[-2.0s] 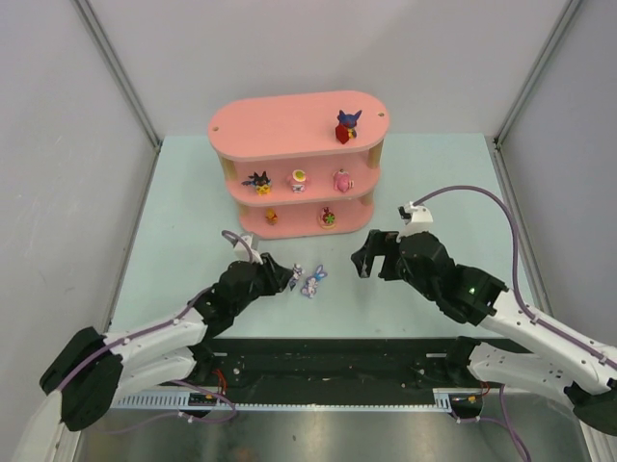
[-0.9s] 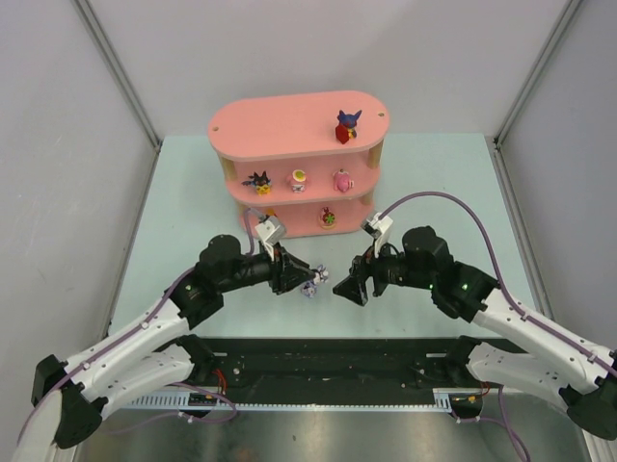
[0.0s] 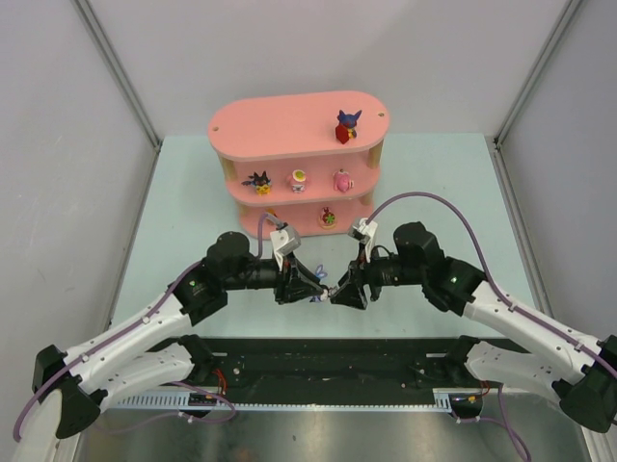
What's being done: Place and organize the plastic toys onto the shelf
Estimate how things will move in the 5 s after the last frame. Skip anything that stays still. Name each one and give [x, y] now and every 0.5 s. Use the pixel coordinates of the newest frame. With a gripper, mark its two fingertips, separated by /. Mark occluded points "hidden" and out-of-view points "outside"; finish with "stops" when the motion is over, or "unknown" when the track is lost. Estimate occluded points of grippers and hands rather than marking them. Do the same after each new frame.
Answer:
black-eared purple figurine: [322, 292] [323, 292] [327, 284] [333, 273] [343, 260] [349, 254] [350, 253] [351, 252] [352, 250] [352, 248] [342, 247]
robot's left gripper: [321, 283]/[323, 290] [321, 284]/[324, 291] [320, 277]/[326, 296] [306, 251]/[325, 270] [318, 242]/[330, 244] [332, 247]/[340, 243] [337, 249]/[345, 243] [347, 249]/[355, 245] [347, 246]/[354, 243] [349, 246]/[354, 244] [341, 246]/[347, 245]
robot's right gripper: [331, 299]/[338, 283] [329, 297]/[332, 289] [329, 298]/[331, 291] [336, 282]/[342, 274] [348, 266]/[356, 258] [349, 257]/[359, 249] [347, 260]/[356, 252] [347, 260]/[357, 252] [350, 256]/[360, 249] [350, 256]/[360, 249] [355, 262]/[389, 237]

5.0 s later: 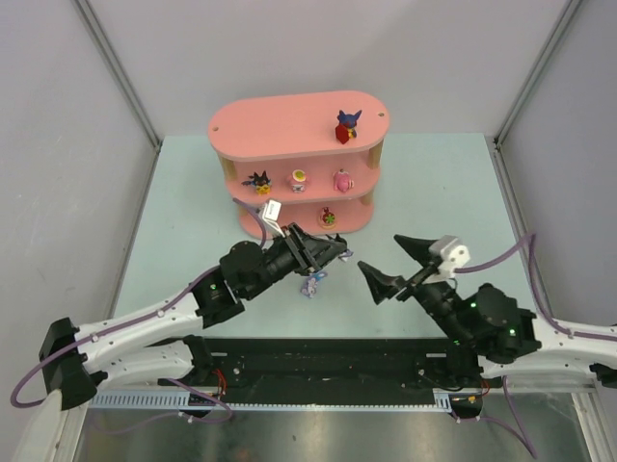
black-eared purple figurine: [341, 247] [289, 161] hidden hidden hidden hidden hidden hidden hidden [297, 130] [297, 130]
robot's left gripper: [338, 245]/[344, 244] [285, 154]/[299, 154] [299, 138]/[314, 140] [288, 119]/[304, 120] [288, 118]/[303, 117] [291, 127]/[306, 126] [291, 127]/[305, 126] [287, 132]/[309, 131] [275, 131]/[309, 129] [220, 163]/[258, 158] [255, 253]/[287, 255]
robot's right gripper: [360, 261]/[394, 236] [382, 253]/[416, 232] [386, 256]/[420, 236] [387, 257]/[422, 237] [389, 258]/[423, 238] [388, 259]/[423, 239] [388, 259]/[423, 240] [388, 259]/[423, 240] [388, 259]/[423, 240] [375, 259]/[411, 242] [337, 261]/[368, 254]

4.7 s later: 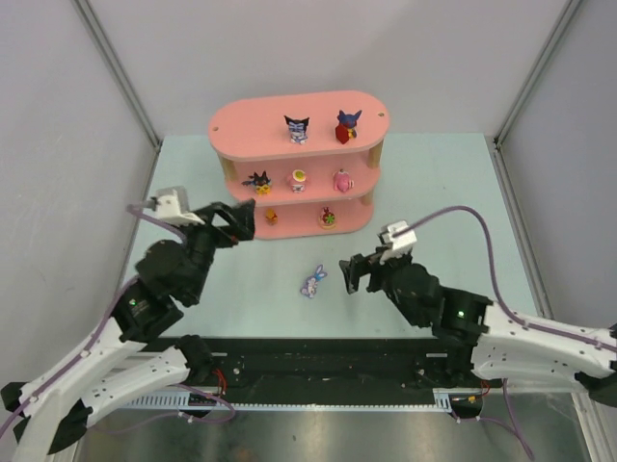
purple bunny figurine: [312, 282] [312, 282] [312, 282] [312, 282] [315, 281] [320, 262] [328, 239] [346, 244] [356, 246] [359, 246] [362, 248]
robot's left gripper: [219, 204]/[254, 199] [268, 271]/[298, 274] [300, 263]/[329, 273] [301, 276]/[323, 289] [313, 286]/[315, 287] [315, 249]/[320, 252] [327, 241]/[330, 243] [350, 249]/[352, 252] [357, 251]/[358, 253] [359, 252]/[360, 254] [357, 251]/[361, 261]
robot's right gripper: [342, 261]/[376, 248] [337, 259]/[368, 253] [348, 254]/[379, 250] [358, 252]/[388, 249] [361, 254]/[391, 250] [364, 258]/[389, 250] [352, 269]/[367, 250] [344, 270]/[355, 252] [344, 267]/[353, 253] [345, 266]/[351, 255] [351, 267]/[357, 257]

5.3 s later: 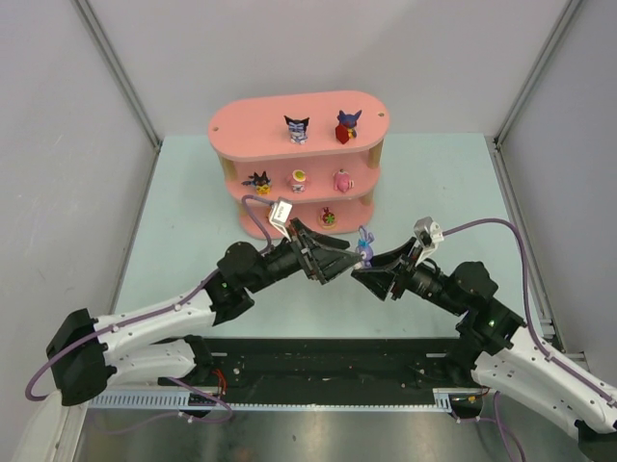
robot's left gripper: [350, 244]/[361, 255] [337, 242]/[356, 253] [325, 236]/[348, 246] [341, 227]/[364, 246] [347, 241]/[370, 260] [352, 240]/[372, 255] [357, 243]/[373, 253] [368, 248]/[369, 248] [367, 245]/[371, 248] [362, 244]/[377, 254] [367, 250]/[382, 259]

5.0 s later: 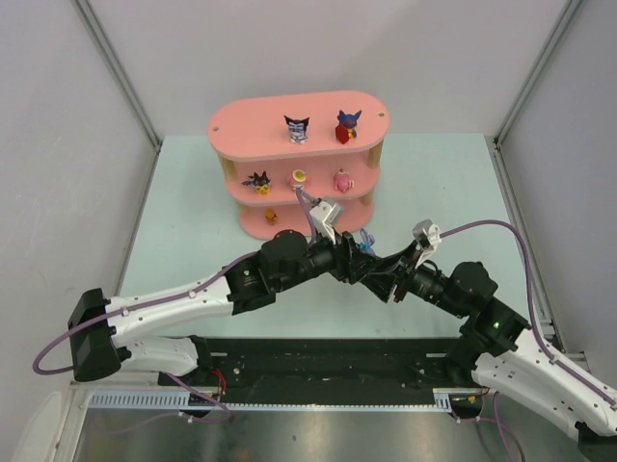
purple bunny figurine: [364, 252] [365, 252] [352, 243] [286, 192] [248, 144] hidden hidden hidden hidden hidden hidden
robot's left gripper: [368, 250]/[382, 259] [370, 251]/[381, 258] [364, 249]/[376, 256] [296, 196]/[312, 199] [234, 135]/[253, 136] [248, 115]/[266, 119] [249, 110]/[267, 115] [248, 115]/[265, 121] [247, 116]/[265, 122] [247, 117]/[267, 123] [245, 120]/[271, 128]
robot's right gripper: [357, 273]/[365, 264] [358, 273]/[366, 264] [356, 277]/[373, 256] [369, 267]/[390, 245] stops

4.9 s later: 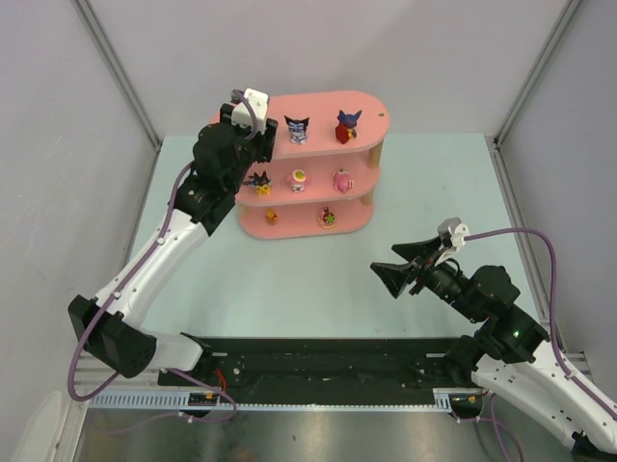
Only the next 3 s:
robot's left gripper: [246, 120]/[271, 128] [239, 119]/[270, 128] [234, 127]/[268, 137] [205, 152]/[245, 160] [190, 211]/[228, 207] [191, 221]/[226, 211] [189, 235]/[222, 222]
robot's right gripper: [372, 263]/[392, 246] [371, 263]/[391, 246] [369, 263]/[389, 246] [367, 263]/[390, 244] [385, 249]/[416, 242] [401, 246]/[433, 246] [407, 244]/[440, 248]

